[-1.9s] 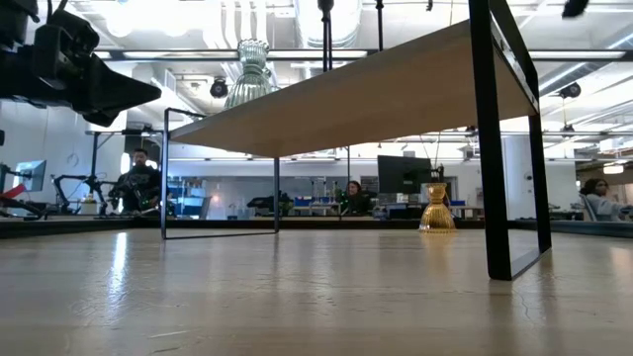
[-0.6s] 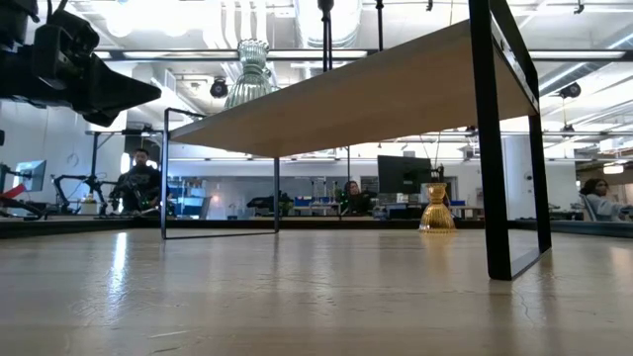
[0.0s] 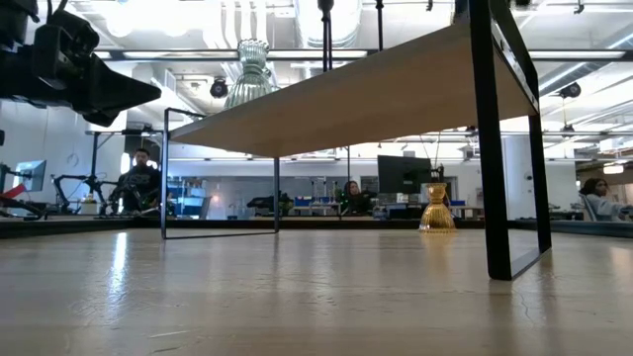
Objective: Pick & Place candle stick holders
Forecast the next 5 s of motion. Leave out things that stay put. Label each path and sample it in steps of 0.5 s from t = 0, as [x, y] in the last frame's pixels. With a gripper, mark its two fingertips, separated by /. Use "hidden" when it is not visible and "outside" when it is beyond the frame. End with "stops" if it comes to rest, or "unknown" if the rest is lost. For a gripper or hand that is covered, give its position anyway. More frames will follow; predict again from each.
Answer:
amber ribbed glass candlestick holder: [437, 208] [437, 208] [437, 208] [437, 208] [437, 208] [437, 208] [437, 208] [437, 207] [438, 196] [446, 156] [461, 99]
robot's right gripper: [450, 35]/[469, 38] [443, 104]/[457, 112] [435, 144]/[449, 154] [446, 136]/[459, 147] [446, 165]/[458, 172] [439, 191]/[450, 195] [424, 200]/[438, 204] [417, 202]/[430, 206] [423, 192]/[428, 194] [433, 152]/[437, 155] [454, 77]/[454, 83]

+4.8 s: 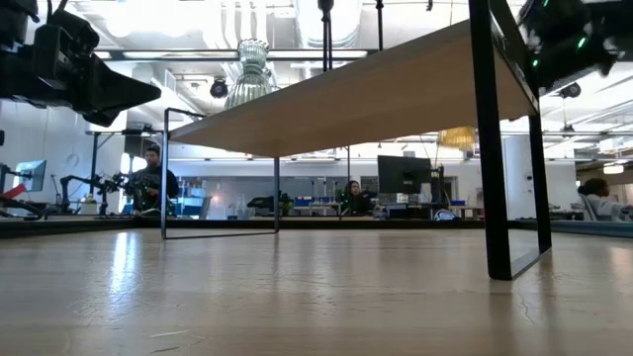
amber ribbed glass candlestick holder: [458, 118] [465, 72] [465, 44] [462, 40] [462, 44] [463, 45] [464, 46] [465, 49] stops
robot's right gripper: [446, 112]/[449, 116] [461, 49]/[457, 57] [465, 33]/[457, 41] [453, 38]/[443, 44] [457, 37]/[446, 44] [457, 40]/[446, 48] [460, 40]/[449, 48] [458, 45]/[447, 54] [463, 44]/[445, 60] [465, 43]/[447, 58] [470, 39]/[442, 63]

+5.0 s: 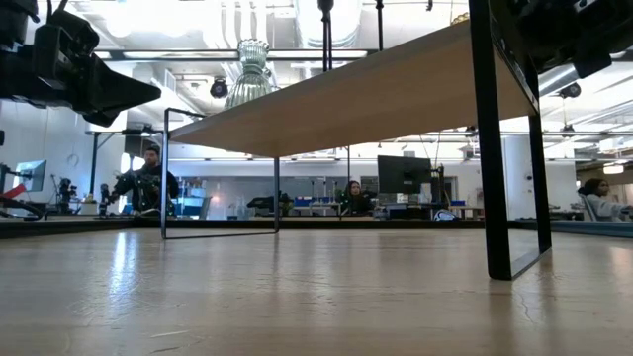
robot's right gripper: [470, 39]/[442, 63] [475, 47]/[452, 68] [511, 36]/[492, 55] [470, 85]/[465, 92] [459, 85]/[458, 85] [455, 79]/[455, 79] [458, 72]/[458, 72] [485, 91]/[485, 91] [523, 95]/[523, 95] [549, 101]/[549, 101] outside

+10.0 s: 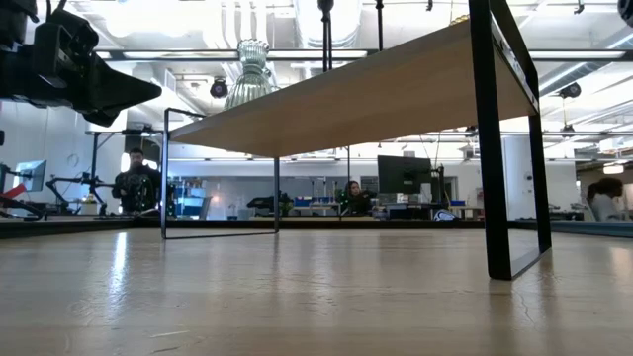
amber ribbed glass candlestick holder: hidden hidden [392, 0] [393, 7] [390, 20] [390, 22] [394, 22] [391, 28] [392, 30] [411, 10] [424, 0]
robot's right gripper: outside outside outside outside [370, 6]/[380, 17] [370, 10]/[380, 21] [371, 12]/[378, 22] [366, 20]/[376, 31] [368, 23]/[377, 33] outside/[389, 6] outside

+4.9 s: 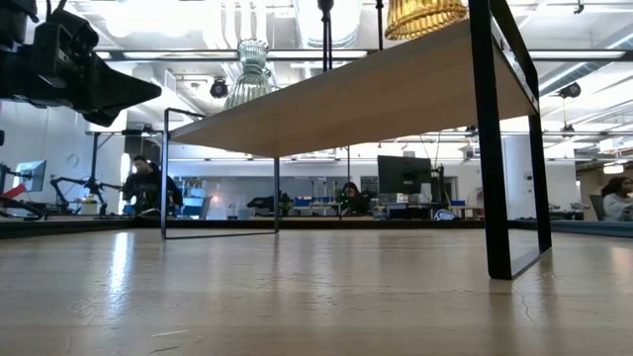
amber ribbed glass candlestick holder: [425, 0] [421, 2] [416, 3] [415, 8] [417, 17] [420, 27] stops
robot's right gripper: outside outside outside outside/[397, 3] [393, 21]/[405, 32] [393, 25]/[409, 40] [394, 7]/[417, 31] outside outside outside outside

